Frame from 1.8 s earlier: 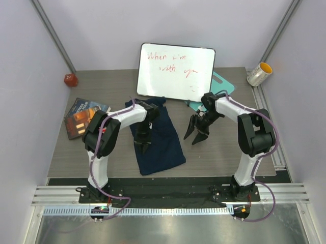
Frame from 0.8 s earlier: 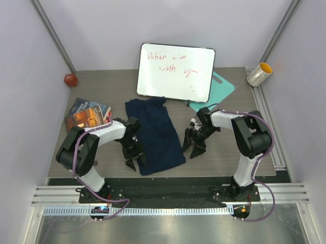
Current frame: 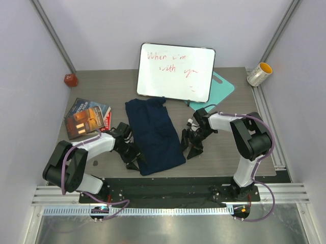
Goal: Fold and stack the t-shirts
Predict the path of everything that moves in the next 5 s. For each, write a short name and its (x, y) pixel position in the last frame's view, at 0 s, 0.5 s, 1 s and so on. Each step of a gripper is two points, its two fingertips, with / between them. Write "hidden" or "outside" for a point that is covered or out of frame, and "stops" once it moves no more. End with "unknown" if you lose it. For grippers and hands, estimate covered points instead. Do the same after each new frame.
navy blue t-shirt: (155, 136) (154, 136) (153, 137) (151, 138) (150, 138) (152, 128) (154, 122) (151, 117) (150, 123) (151, 131) (152, 137)
robot's left gripper: (139, 169)/(147, 163) (139, 169)/(147, 162) (138, 171)/(146, 165) (140, 179)/(147, 173) (142, 176)/(143, 176) (141, 159)/(141, 159) (138, 142)/(138, 142) (135, 129)/(135, 128) (135, 134)/(135, 134) (124, 157)/(127, 156) (124, 159)/(131, 157)
robot's right gripper: (179, 154)/(187, 158) (173, 158)/(182, 162) (172, 159)/(181, 163) (170, 161)/(174, 163) (170, 161)/(171, 162) (170, 147)/(171, 148) (171, 139)/(172, 139) (166, 126)/(167, 127) (168, 141)/(168, 141) (170, 159)/(174, 161) (174, 164)/(181, 167)

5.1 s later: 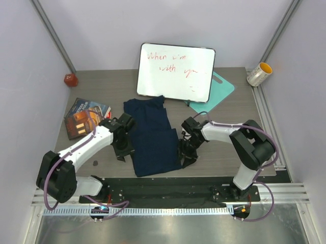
navy blue t-shirt: (152, 138) (154, 138) (154, 138) (154, 138) (154, 138) (154, 138) (154, 138) (154, 138) (151, 136) (148, 133) (145, 129)
robot's left gripper: (126, 160)/(132, 158) (129, 158)/(135, 155) (129, 158)/(136, 156) (134, 159)/(140, 158) (130, 168)/(138, 165) (132, 168)/(140, 164) (136, 167)/(144, 163) (146, 166)/(151, 163) (145, 166)/(145, 166) (140, 155)/(140, 155) (135, 148)/(135, 147)
robot's right gripper: (176, 165)/(182, 167) (178, 147)/(185, 148) (178, 135)/(184, 135) (174, 137)/(180, 137) (179, 146)/(189, 147) (178, 159)/(187, 161) (175, 161)/(183, 164) (175, 163)/(180, 164) (177, 164)/(177, 164) (170, 151)/(170, 151) (165, 139)/(165, 139)

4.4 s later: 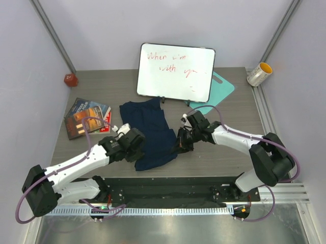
navy blue t-shirt: (148, 133) (145, 130) (142, 123) (141, 121) (141, 119) (140, 119) (138, 118) stops
robot's left gripper: (140, 156)/(141, 156) (136, 149)/(136, 149) (131, 137)/(131, 137) (129, 134)/(129, 134) (128, 124)/(129, 123) (126, 123)/(127, 123) (122, 119)/(124, 117) (117, 117)/(122, 114) (111, 110)/(116, 106) (105, 108)/(110, 103) (110, 101)/(111, 100)
robot's right gripper: (171, 153)/(171, 153) (165, 140)/(165, 140) (160, 126)/(161, 127) (156, 122)/(156, 122) (151, 110)/(151, 110) (148, 109)/(149, 110) (144, 101)/(145, 103) (144, 101)/(145, 104) (145, 95)/(145, 98) stops

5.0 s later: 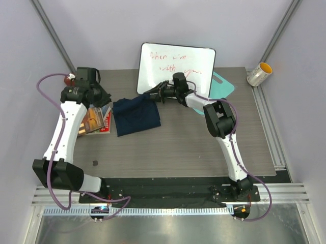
navy blue t-shirt: (137, 116) (137, 115) (137, 115) (137, 114) (137, 114) (137, 114) (137, 114) (140, 119) (149, 133) (156, 144) (156, 144)
robot's left gripper: (110, 101)/(111, 100) (134, 116)/(135, 116) (136, 114)/(136, 114) (135, 112)/(135, 112) (133, 110)/(134, 110) (127, 108)/(128, 107) (129, 116)/(130, 116) (133, 124)/(133, 124) (143, 139)/(143, 139) (146, 143)/(147, 143) (138, 130)/(138, 130)
robot's right gripper: (145, 94)/(146, 98) (144, 93)/(145, 97) (146, 96)/(147, 100) (149, 99)/(152, 103) (148, 96)/(152, 98) (153, 113)/(158, 114) (156, 117)/(160, 117) (158, 126)/(163, 126) (168, 139)/(173, 139) (171, 129)/(176, 128) (168, 128)/(172, 127)

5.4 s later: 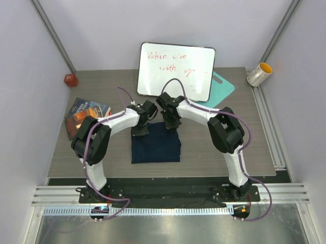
navy blue t-shirt: (156, 143) (156, 143) (156, 144) (153, 145) (153, 145) (153, 145) (153, 145) (154, 143) (154, 142) (148, 146) (138, 151)
robot's left gripper: (139, 137)/(139, 137) (138, 137)/(138, 137) (137, 138)/(137, 138) (127, 140)/(133, 139) (122, 141)/(132, 137) (121, 156)/(131, 150) (123, 157)/(132, 151) (130, 152)/(138, 146) (135, 149)/(142, 143) (137, 149)/(137, 148) (124, 155)/(124, 155)
robot's right gripper: (170, 131)/(171, 130) (172, 130)/(174, 130) (178, 131)/(179, 131) (184, 133)/(188, 133) (181, 137)/(187, 137) (175, 136)/(181, 136) (173, 137)/(179, 137) (169, 139)/(175, 140) (169, 139)/(174, 139) (169, 139)/(174, 139) (172, 138)/(178, 139)

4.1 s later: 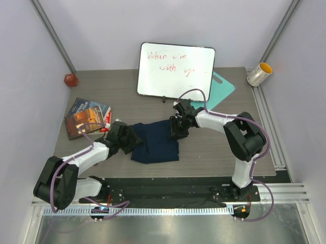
navy blue t-shirt: (154, 142) (145, 148) (136, 153) (126, 158) (120, 153) (116, 149) (112, 147) (112, 150) (109, 154) (109, 154) (106, 156)
robot's left gripper: (135, 149)/(142, 143) (135, 150)/(136, 149) (119, 155)/(119, 155) (106, 165)/(106, 164) (99, 156)/(99, 155) (98, 154)/(98, 154) (92, 144)/(92, 143) (87, 148)/(90, 141) (96, 150)/(96, 150) (113, 145)/(114, 145) (114, 149)/(114, 149)
robot's right gripper: (169, 139)/(174, 139) (169, 139)/(174, 139) (175, 136)/(181, 137) stops

